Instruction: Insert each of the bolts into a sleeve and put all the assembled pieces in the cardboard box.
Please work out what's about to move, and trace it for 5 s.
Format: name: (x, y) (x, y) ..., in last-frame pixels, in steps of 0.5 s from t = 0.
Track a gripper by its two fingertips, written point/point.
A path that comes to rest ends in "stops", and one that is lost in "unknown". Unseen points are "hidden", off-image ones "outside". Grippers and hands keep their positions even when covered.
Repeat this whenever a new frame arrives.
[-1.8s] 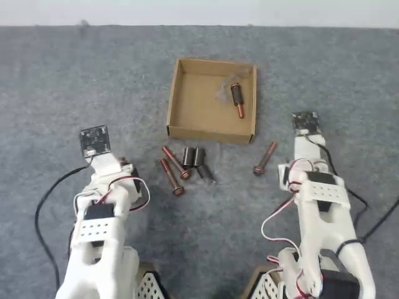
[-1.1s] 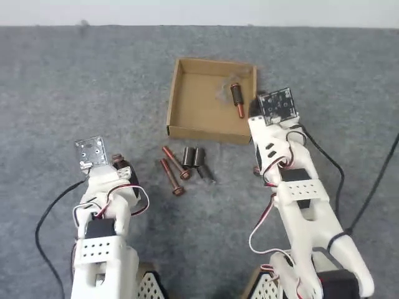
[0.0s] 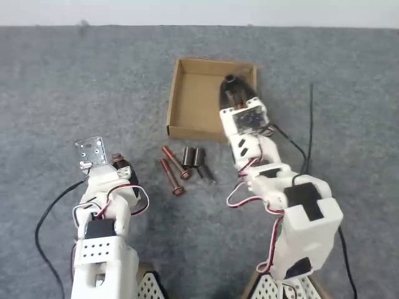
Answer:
copper bolt: (121, 168) (124, 169) (125, 169) (125, 169) (136, 139) (153, 111) (190, 121) (192, 129) (194, 137) stops
black sleeve: (231, 83) (207, 117) (202, 140) (208, 158) (205, 159) (203, 159) (201, 162) (201, 162) (201, 162) (203, 161) (205, 158)
left gripper: (115, 164)/(122, 162) (118, 164)/(125, 162) (119, 164)/(126, 163) (119, 164)/(126, 163) (130, 133)/(137, 132) (147, 104)/(155, 103) (185, 112)/(194, 114) (187, 120)/(197, 122) (188, 128)/(198, 131) stops
right gripper: (224, 83)/(238, 78) (199, 118)/(214, 111) (193, 142)/(208, 135) (199, 159)/(214, 151) (197, 161)/(211, 153) (195, 162)/(209, 154) (193, 164)/(206, 156) (193, 164)/(206, 156) (194, 164)/(207, 156) (195, 162)/(208, 154) (198, 159)/(211, 151)

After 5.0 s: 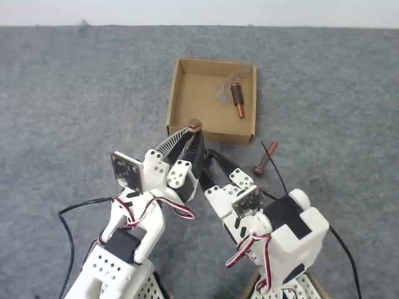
copper bolt: (195, 138) (195, 137) (195, 137) (196, 135) (198, 132) (199, 129) (201, 130) (201, 135) (202, 139) (205, 146) (208, 153)
left gripper: (189, 129)/(199, 131) (189, 128)/(199, 131) (190, 128)/(199, 130) (191, 126)/(200, 128) (192, 123)/(202, 126) (194, 120)/(204, 123) (195, 121)/(205, 124) (195, 126)/(205, 128) (196, 130)/(205, 133) (198, 136)/(208, 139) (202, 143)/(211, 146)

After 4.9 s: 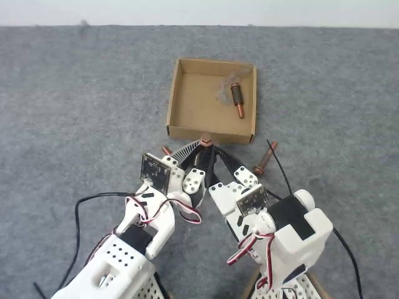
copper bolt: (208, 152) (209, 155) (210, 158) (211, 159) (211, 159) (211, 159) (211, 159) (217, 157) (238, 139) (239, 105) (231, 92)
black sleeve: (210, 155) (210, 155) (210, 156) (210, 156) (210, 156) (210, 156) (210, 156) (216, 154) (238, 135) (238, 101) (230, 89)
left gripper: (201, 143)/(211, 146) (202, 144)/(213, 148) (203, 146)/(215, 150) (202, 145)/(216, 149) (199, 141)/(215, 146) (185, 137)/(203, 141) (151, 138)/(164, 139) (122, 157)/(127, 157) (112, 169)/(116, 168) stops
right gripper: (202, 156)/(216, 148) (203, 155)/(216, 148) (203, 155)/(217, 148) (203, 155)/(217, 148) (202, 156)/(216, 148) (202, 156)/(216, 148) (201, 156)/(216, 148) (207, 153)/(221, 146) (230, 133)/(245, 130) (230, 100)/(246, 95) (223, 90)/(238, 85)

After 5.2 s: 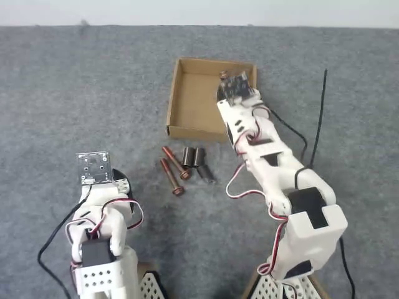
copper bolt: (228, 90) (226, 97) (226, 106) (226, 105) hidden hidden (231, 106) stops
black sleeve: (227, 86) (224, 92) (224, 101) (224, 100) hidden hidden (229, 101) stops
left gripper: (110, 170)/(115, 169) (110, 170)/(115, 169) (110, 170)/(115, 169) (112, 171)/(117, 171) (113, 172)/(118, 172) (113, 173)/(118, 173) (113, 174)/(117, 174) (97, 180)/(101, 179) (92, 182)/(97, 181) stops
right gripper: (219, 88)/(234, 83) (219, 95)/(233, 90) (219, 104)/(232, 99) (218, 103)/(232, 98) (220, 106)/(238, 100) (232, 116)/(249, 111) (244, 126)/(261, 122) (241, 169)/(257, 164) (217, 171)/(233, 165) (196, 166)/(210, 159) (188, 162)/(203, 155)

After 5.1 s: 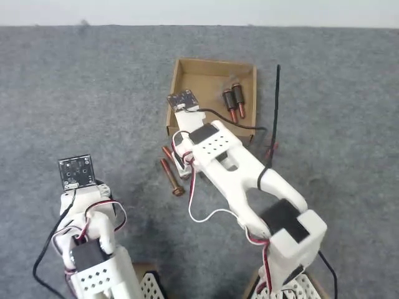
right gripper: (186, 161)/(201, 154) (188, 160)/(203, 154) (191, 159)/(206, 153) (193, 159)/(208, 154) (194, 158)/(209, 154) (193, 154)/(208, 151) (193, 160)/(208, 158) (193, 161)/(208, 159) stops

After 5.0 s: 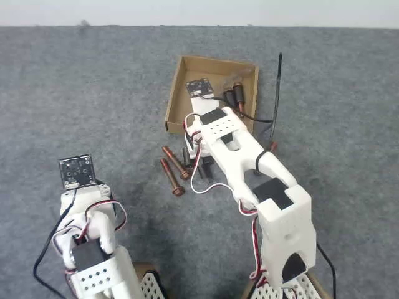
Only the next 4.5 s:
black sleeve: (200, 157) (224, 166) (249, 175) (266, 188) (279, 202) (296, 206) (302, 205) stops
left gripper: (92, 182)/(97, 181) (92, 182)/(97, 181) (92, 182)/(97, 181) (92, 182)/(97, 181) (92, 182)/(97, 181) (92, 182)/(97, 181) (93, 177)/(97, 176) (93, 162)/(98, 162) (120, 159)/(125, 159) (156, 165)/(160, 167)
right gripper: (195, 163)/(208, 159) (219, 168)/(232, 166) (242, 174)/(256, 172) (259, 185)/(273, 184) (272, 198)/(286, 198) (290, 201)/(303, 205) (297, 199)/(310, 204) stops

